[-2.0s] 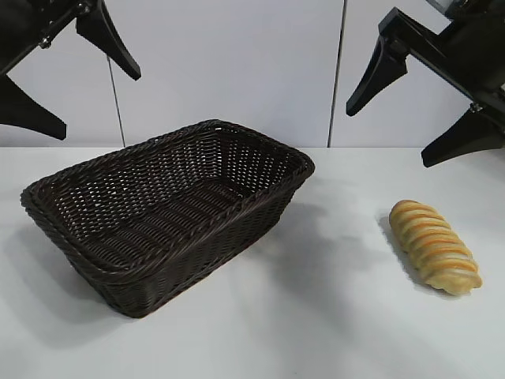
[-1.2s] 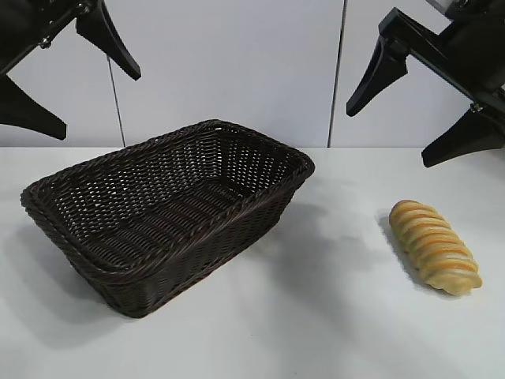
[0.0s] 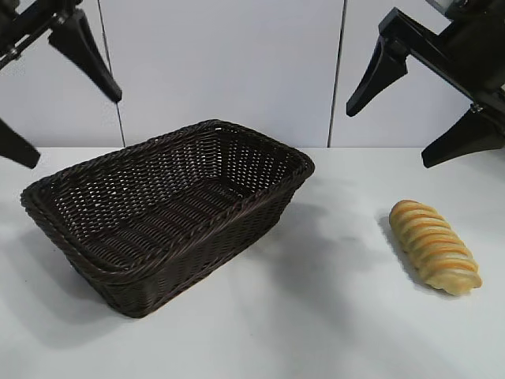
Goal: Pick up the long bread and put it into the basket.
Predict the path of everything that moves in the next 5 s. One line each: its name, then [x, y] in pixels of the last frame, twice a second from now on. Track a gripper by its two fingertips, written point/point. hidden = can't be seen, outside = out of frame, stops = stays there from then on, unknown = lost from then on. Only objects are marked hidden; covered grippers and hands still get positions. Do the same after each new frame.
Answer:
dark brown wicker basket: [166, 213] [166, 213] [166, 213] [167, 213] [189, 206] [184, 166] [209, 185] [214, 201] [205, 200] [200, 207] [200, 208]
left gripper: [118, 100]/[36, 163] [73, 149]/[1, 200] [113, 218]/[22, 266] [88, 250]/[54, 270] [83, 228]/[65, 235] [79, 170]/[62, 177] [113, 176]/[97, 182] [124, 192]/[109, 196] [117, 193]/[102, 197] [111, 198]/[96, 202] [110, 200]/[95, 204]

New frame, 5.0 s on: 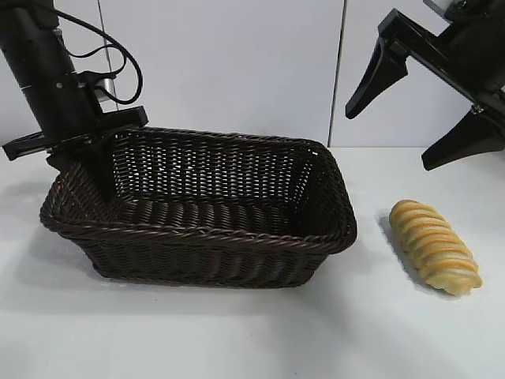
left gripper: [110, 200]/[95, 204] [139, 185]/[68, 195] [122, 122]/[44, 135] outside outside outside outside outside outside outside outside
right gripper: [348, 116]/[425, 167] [348, 116]/[425, 167] [348, 116]/[425, 167] [348, 116]/[425, 167] [348, 116]/[424, 167] [348, 116]/[424, 166] [348, 116]/[424, 166] [348, 116]/[424, 165] [352, 110]/[428, 154] [427, 144]/[483, 160] [431, 193]/[500, 199]

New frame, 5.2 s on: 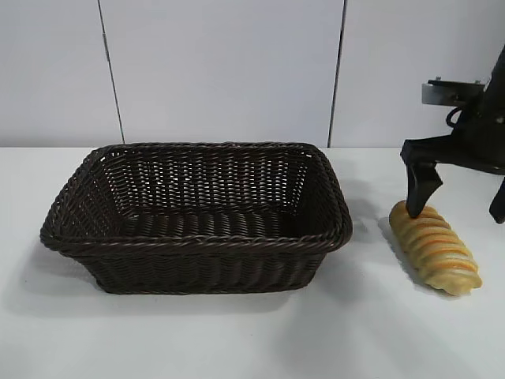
long ridged bread: [434, 247] [437, 248] [447, 214] [443, 150] [352, 132] [254, 129] [220, 191] [204, 217] [202, 219] [200, 222] [198, 223]
right gripper: [413, 216]/[496, 222] [420, 233]/[473, 236] [442, 203]/[462, 203] [436, 138]/[458, 138] [348, 125]/[364, 121] [252, 127]/[262, 118] [217, 190]/[228, 179] [210, 202]/[234, 184] [301, 152]/[327, 140] [393, 101]/[420, 96] [477, 54]/[503, 55]

